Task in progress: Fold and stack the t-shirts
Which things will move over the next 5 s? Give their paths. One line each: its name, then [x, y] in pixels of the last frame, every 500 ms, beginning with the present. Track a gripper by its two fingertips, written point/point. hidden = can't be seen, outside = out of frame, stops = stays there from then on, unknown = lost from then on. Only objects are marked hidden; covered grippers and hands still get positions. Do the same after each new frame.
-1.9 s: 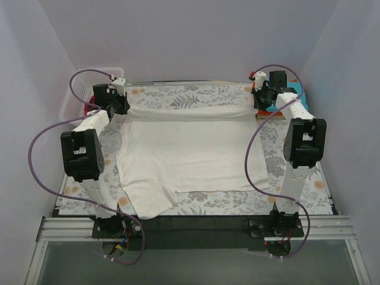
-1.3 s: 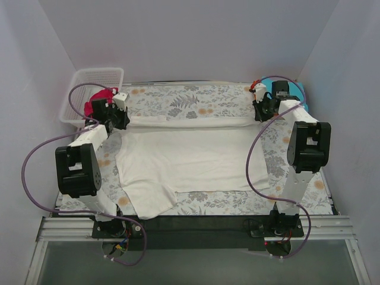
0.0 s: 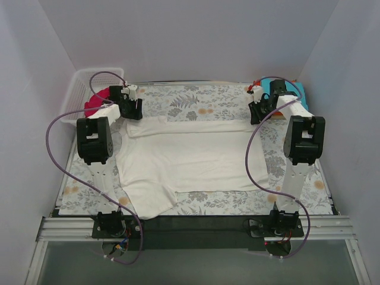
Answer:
white t-shirt: [188, 161] [188, 161] [188, 161] [188, 161] [188, 161] [188, 161] [188, 161] [188, 162] [188, 162] [188, 156] [186, 148]
robot's left gripper: [132, 115]/[142, 116] [133, 115]/[142, 116] [137, 118]/[138, 118] [129, 108]/[138, 110] [130, 119]/[138, 120] [136, 118]/[137, 118] [139, 118]/[140, 119] [141, 158]/[144, 161] [143, 142]/[148, 146] [141, 141]/[146, 142] [142, 123]/[150, 124]
robot's right gripper: [252, 123]/[256, 121] [252, 126]/[255, 124] [253, 128]/[255, 126] [253, 128]/[256, 127] [253, 130]/[256, 127] [253, 130]/[256, 127] [254, 127]/[257, 125] [256, 125]/[259, 123] [256, 126]/[258, 124] [245, 131]/[247, 130] [242, 120]/[247, 116]

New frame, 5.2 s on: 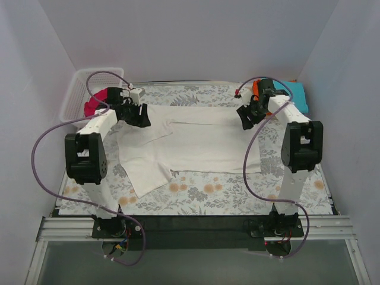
robot's left gripper: [143, 122]/[151, 124] [130, 145]/[138, 148] [129, 146]/[137, 149] [126, 157]/[133, 162] [125, 163]/[130, 167] [126, 169]/[127, 171] [124, 175]/[129, 180] [125, 173]/[129, 178] [127, 178]/[129, 181] [127, 185]/[128, 186] [125, 162]/[126, 163]
robot's right gripper: [244, 128]/[250, 123] [253, 164]/[255, 162] [255, 174]/[258, 169] [259, 171]/[259, 171] [259, 172]/[260, 172] [260, 173]/[260, 172] [261, 172]/[261, 172] [261, 173]/[261, 173] [261, 174]/[261, 174] [261, 173]/[261, 173] [265, 162]/[265, 162]

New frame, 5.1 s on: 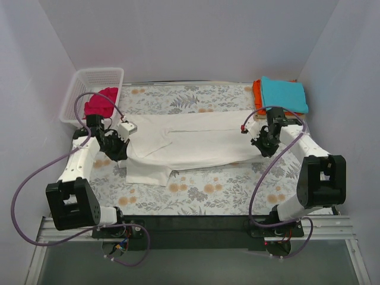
white t-shirt: [187, 143] [187, 140] [187, 138] stops
robot's left gripper: [126, 157]/[127, 158] [128, 142]/[129, 143] [129, 139]/[130, 140] [130, 136]/[131, 137] [130, 135]/[132, 136] [127, 133]/[133, 135] [137, 158]/[143, 162] [137, 160]/[144, 163] [138, 160]/[140, 161] [140, 147]/[141, 147] [145, 129]/[146, 129]
robot's right gripper: [264, 156]/[264, 156] [260, 142]/[260, 142] [257, 138]/[257, 138] [256, 136]/[256, 136] [256, 135]/[256, 135] [254, 137]/[260, 131] [256, 138]/[258, 136] [255, 142]/[257, 140] stops

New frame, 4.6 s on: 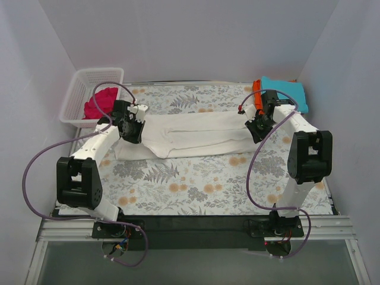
white t-shirt: [187, 135] [187, 135] [187, 135] [187, 135] [187, 135] [189, 147] [189, 148] [189, 144] stops
robot's left gripper: [140, 141]/[142, 142] [145, 124]/[147, 124] [143, 120]/[145, 120] [142, 119]/[148, 119] [145, 133]/[149, 133] [140, 136]/[145, 136] [142, 143]/[146, 143] [151, 107]/[156, 107] [153, 111]/[158, 111] [161, 120]/[165, 120] [172, 114]/[177, 115]
robot's right gripper: [255, 142]/[256, 141] [253, 145]/[259, 139] [254, 145]/[257, 142] [254, 145]/[257, 142] [251, 148]/[252, 147] [251, 176]/[252, 175] [246, 157]/[247, 156] [219, 178]/[219, 177] [221, 165]/[221, 164] [216, 172]/[216, 172] [201, 183]/[201, 183]

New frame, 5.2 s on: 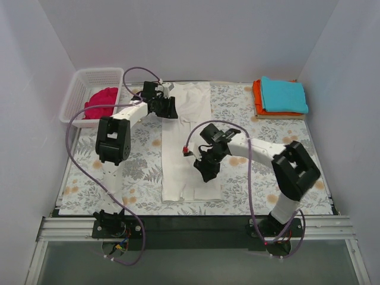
white t-shirt: [189, 143] [189, 143] [189, 143] [189, 143] [189, 143] [189, 143] [189, 142] [188, 137] [188, 128] [188, 123] [188, 122]
robot's left gripper: [171, 115]/[177, 116] [174, 146]/[177, 153] [179, 192]/[180, 197] [183, 195]/[184, 202] [177, 192]/[178, 204] [176, 196]/[176, 202] [174, 198]/[174, 200] [175, 185]/[175, 187] [174, 147]/[174, 148] [173, 126]/[174, 128] [172, 121]/[173, 126]
robot's right gripper: [204, 181]/[205, 177] [217, 184]/[217, 183] [217, 191]/[217, 190] [219, 194]/[219, 191] [214, 201]/[213, 193] [210, 197]/[210, 195] [212, 197]/[212, 196] [213, 179]/[213, 179] [211, 147]/[211, 147] [207, 128]/[207, 128] [206, 124]/[206, 116]

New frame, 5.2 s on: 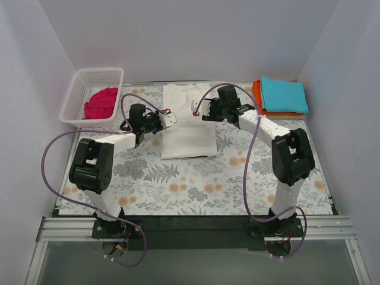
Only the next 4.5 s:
white t-shirt: [188, 122] [188, 122] [189, 124] [189, 125] [189, 126] [189, 128] [186, 143] [184, 158] stops
robot's left gripper: [167, 117]/[169, 123] [165, 138]/[169, 144] [164, 157]/[168, 162] [162, 159]/[165, 167] [168, 159]/[170, 169] [170, 162]/[170, 164] [167, 175]/[167, 177] [164, 184]/[164, 187] [165, 172]/[166, 174] [160, 154]/[161, 156]
robot's right gripper: [211, 114]/[212, 107] [215, 133]/[216, 129] [213, 153]/[214, 151] [218, 157]/[220, 150] [214, 165]/[214, 156] [214, 159]/[214, 158] [217, 172]/[217, 172] [218, 179]/[218, 179] [215, 159]/[215, 159] [210, 146]/[210, 146]

